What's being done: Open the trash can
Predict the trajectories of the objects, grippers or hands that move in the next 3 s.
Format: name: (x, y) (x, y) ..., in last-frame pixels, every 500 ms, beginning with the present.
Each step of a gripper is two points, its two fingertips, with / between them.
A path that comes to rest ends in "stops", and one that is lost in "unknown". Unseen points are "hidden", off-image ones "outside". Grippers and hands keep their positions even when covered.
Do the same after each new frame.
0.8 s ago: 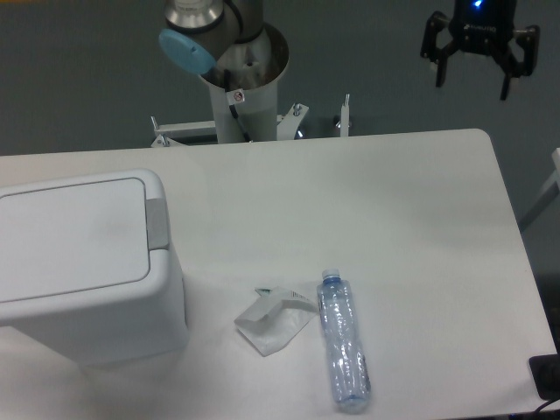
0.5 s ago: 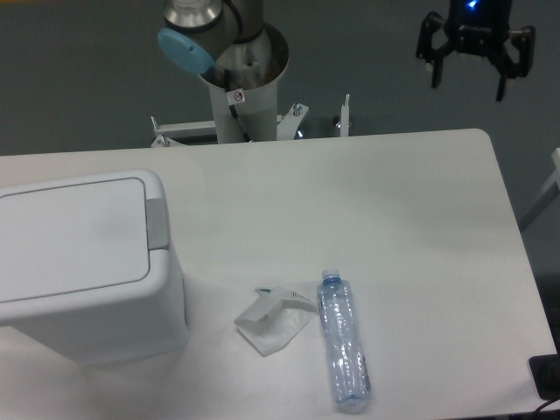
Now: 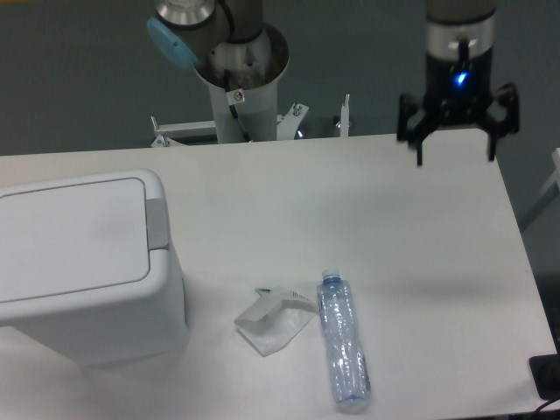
white trash can lid: (72, 239) (72, 239) (72, 239) (72, 239) (57, 239) (25, 240) (7, 241)
gripper: (490, 153)/(425, 157) (377, 211)/(319, 233) (247, 210)/(180, 218) (217, 216)/(151, 221) (223, 221)/(160, 226) (224, 221)/(161, 227) (295, 202)/(229, 212)

